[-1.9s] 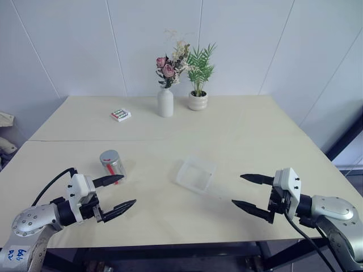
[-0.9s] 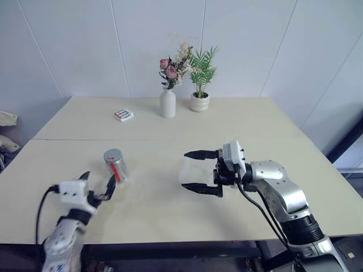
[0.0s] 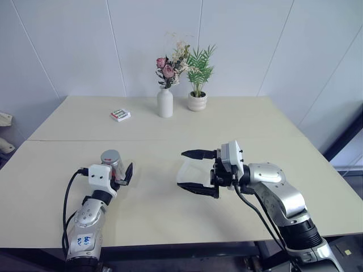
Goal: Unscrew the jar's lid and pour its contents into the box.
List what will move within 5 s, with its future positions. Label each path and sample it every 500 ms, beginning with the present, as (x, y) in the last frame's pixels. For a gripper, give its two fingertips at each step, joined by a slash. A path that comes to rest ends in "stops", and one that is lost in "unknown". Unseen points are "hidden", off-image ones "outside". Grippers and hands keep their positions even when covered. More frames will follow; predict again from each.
silver jar with red stripe: (114, 168) (116, 169) (166, 164) (176, 168) (180, 170) (181, 170) (182, 172) (182, 172) (185, 179) (181, 189) (181, 188)
round silver lid with red mark: (111, 157) (114, 158) (164, 152) (176, 157) (181, 159) (181, 159) (182, 160) (183, 160) (185, 166) (182, 175) (182, 174)
left gripper: (105, 161)/(132, 162) (108, 163)/(126, 163) (159, 158)/(173, 168) (172, 161)/(184, 173) (178, 163)/(188, 176) (178, 163)/(189, 176) (179, 164)/(190, 177) (179, 165)/(191, 177) (185, 170)/(196, 183) (186, 179)/(192, 196) (185, 178)/(192, 195)
right gripper: (181, 154)/(176, 184) (181, 153)/(176, 183) (176, 138)/(167, 165) (174, 139)/(161, 162) (180, 148)/(166, 170) (184, 152)/(169, 174) (183, 148)/(167, 167) (179, 150)/(167, 165) (178, 157)/(173, 174) (171, 167)/(174, 187) (170, 163)/(174, 187)

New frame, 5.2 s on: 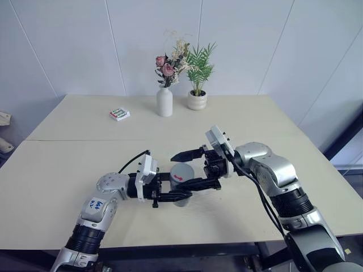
right gripper: (170, 160)/(174, 186) (172, 157)/(177, 184) (170, 154)/(172, 181) (169, 154)/(167, 180) (179, 151)/(177, 175) (197, 144)/(193, 165) (192, 142)/(188, 164) (176, 148)/(170, 172) (168, 157)/(162, 182) (170, 153)/(164, 177) (177, 152)/(170, 176)

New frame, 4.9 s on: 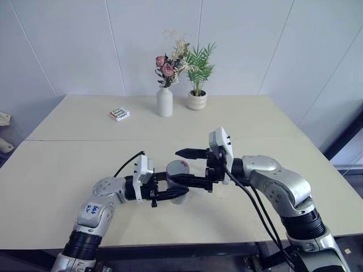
right gripper: (175, 153)/(168, 177) (193, 146)/(187, 166) (195, 145)/(190, 167) (176, 151)/(173, 176) (176, 154)/(172, 178) (175, 156)/(172, 180) (176, 156)/(172, 179) (179, 156)/(174, 179) (188, 151)/(183, 173) (197, 150)/(192, 169) (197, 142)/(195, 162)

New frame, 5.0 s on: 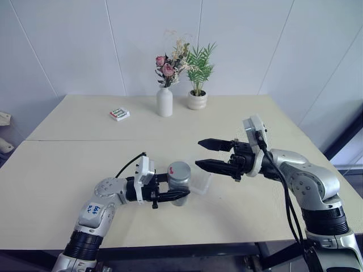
silver jar with red stripe: (179, 185) (179, 185) (179, 185) (179, 185) (179, 185) (178, 185) (174, 184) (170, 180) (168, 176) (163, 149) (183, 130)
round silver lid with red mark: (179, 171) (179, 171) (179, 171) (179, 170) (178, 165) (199, 156) (250, 150) (252, 177) (248, 176) (252, 178) (255, 180)
left gripper: (183, 176)/(191, 192) (183, 176)/(191, 192) (183, 176)/(191, 192) (183, 176)/(191, 192) (183, 176)/(191, 192) (181, 176)/(189, 191) (178, 176)/(185, 191) (174, 172)/(181, 187) (172, 169)/(180, 183) (167, 143)/(174, 156) (184, 120)/(187, 128)
right gripper: (197, 142)/(195, 162) (177, 152)/(173, 175) (172, 158)/(169, 181) (170, 161)/(168, 178) (170, 156)/(167, 173) (192, 147)/(187, 160) (250, 143)/(239, 149) (252, 170)/(240, 175) (253, 152)/(239, 164) (231, 167)/(228, 192) (235, 169)/(227, 192)

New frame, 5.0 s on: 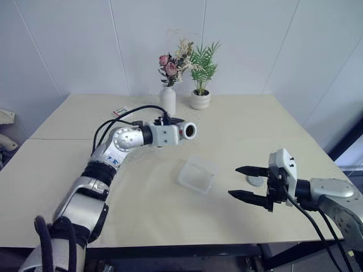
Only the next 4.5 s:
silver jar with red stripe: (183, 130) (201, 133) (214, 132) (177, 129) (124, 128) (110, 143) (98, 152) (92, 157) (90, 158) (88, 159)
round silver lid with red mark: (255, 180) (259, 180) (260, 179) (257, 178) (251, 176) stops
small brown pellet: hidden hidden (205, 173) (202, 172) (199, 171) (198, 171) (197, 171) stops
small brown pellet: hidden hidden (209, 187) (208, 187) (204, 185) (203, 184) (202, 185) stops
left gripper: (184, 120)/(187, 128) (208, 129)/(213, 133) (221, 129)/(226, 133) (177, 124)/(188, 127) (117, 125)/(134, 125) (102, 139)/(122, 139) (89, 148)/(113, 148) (83, 158)/(106, 162) (101, 165)/(116, 185) (112, 167)/(122, 194)
right gripper: (235, 169)/(227, 192) (238, 170)/(229, 189) (233, 166)/(223, 183) (228, 160)/(219, 180) (222, 151)/(214, 176) (218, 149)/(210, 174) (216, 148)/(207, 174) (216, 149)/(208, 175) (221, 157)/(216, 183) (225, 164)/(221, 192)

